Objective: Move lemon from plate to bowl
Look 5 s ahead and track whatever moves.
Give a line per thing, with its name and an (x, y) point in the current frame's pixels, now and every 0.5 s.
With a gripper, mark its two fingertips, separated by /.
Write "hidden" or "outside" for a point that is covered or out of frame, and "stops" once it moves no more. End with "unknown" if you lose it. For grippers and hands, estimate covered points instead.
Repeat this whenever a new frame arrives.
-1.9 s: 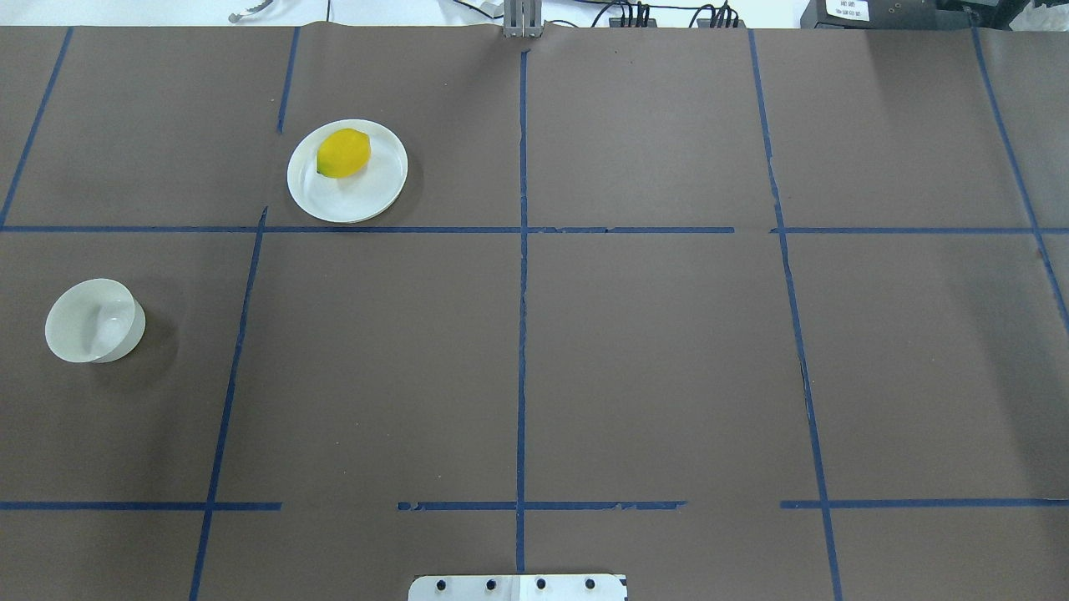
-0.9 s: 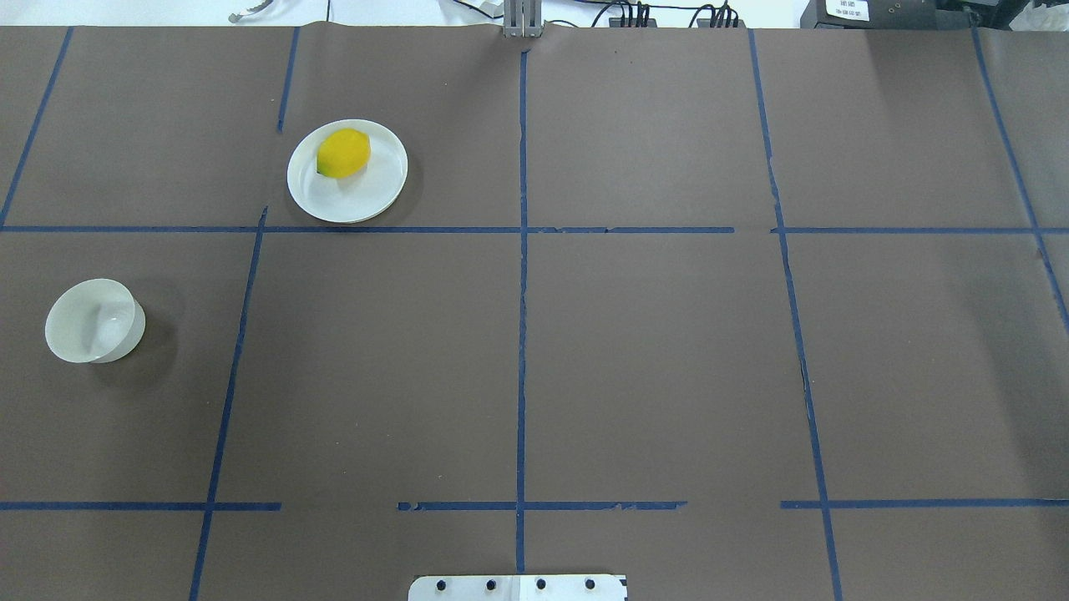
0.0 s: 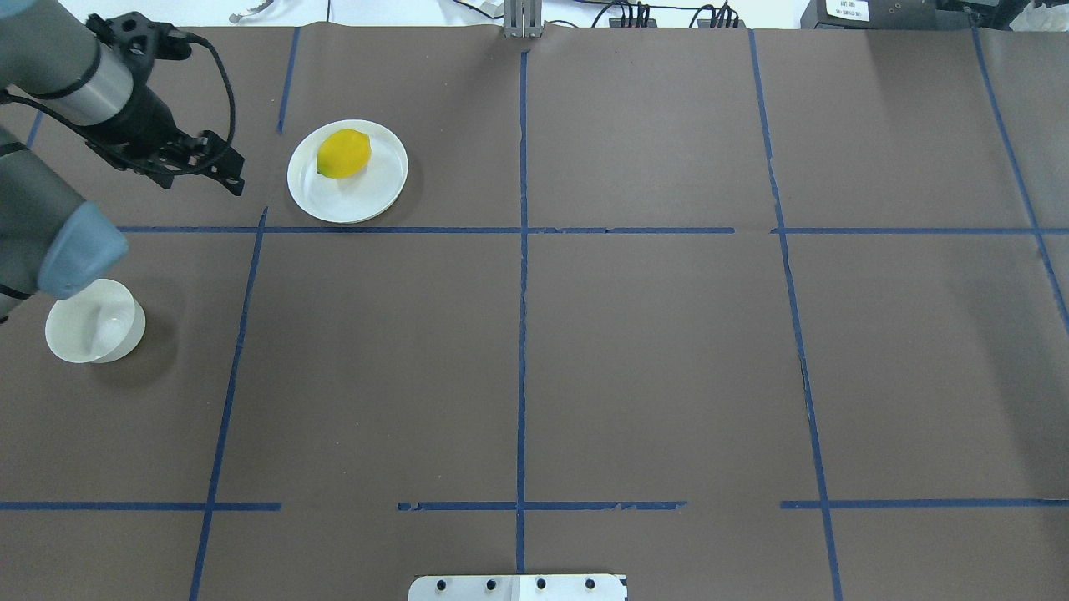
yellow lemon: (342, 154) (342, 154) (342, 154) (342, 154) (342, 154) (342, 154) (341, 156) (341, 159) (321, 130) (230, 155) (125, 222)
robot's left gripper: (171, 179)/(236, 186) (260, 173)/(321, 177) (298, 153)/(355, 156) (304, 147)/(360, 151) (307, 146)/(362, 149) (312, 146)/(366, 149) (317, 153)/(370, 157) (322, 161)/(371, 164) (311, 132)/(350, 134) (224, 150)/(268, 150) (88, 236)/(138, 235)

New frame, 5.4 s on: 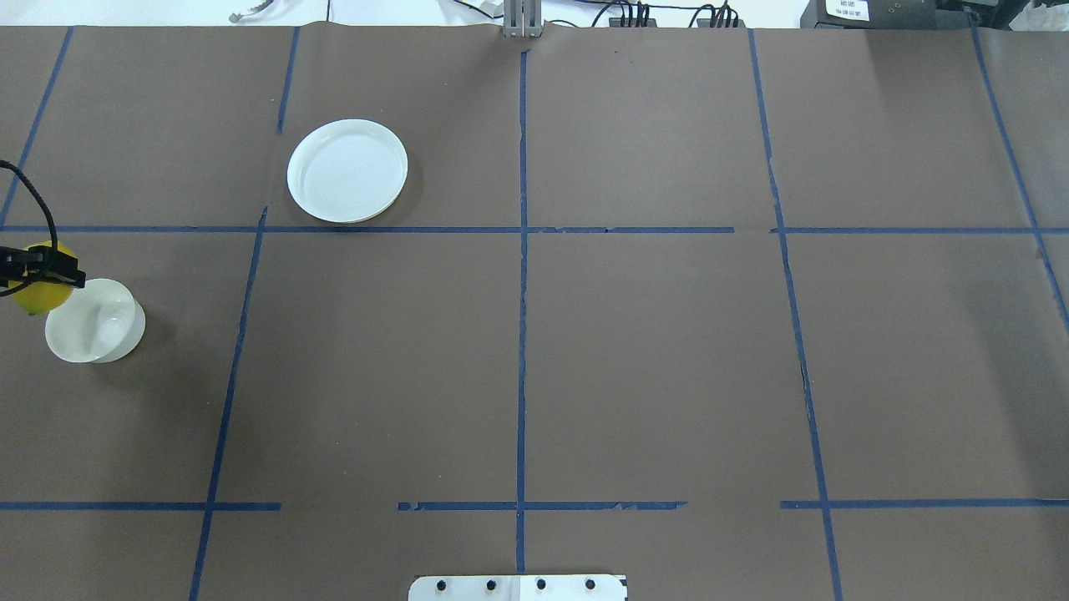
yellow lemon: (42, 280) (53, 297) (85, 310) (96, 316) stops
robot's left gripper: (32, 283)/(80, 281) (38, 301)/(84, 298) (50, 314)/(102, 312) (49, 308)/(111, 307) (27, 273)/(89, 283) outside outside outside outside outside outside

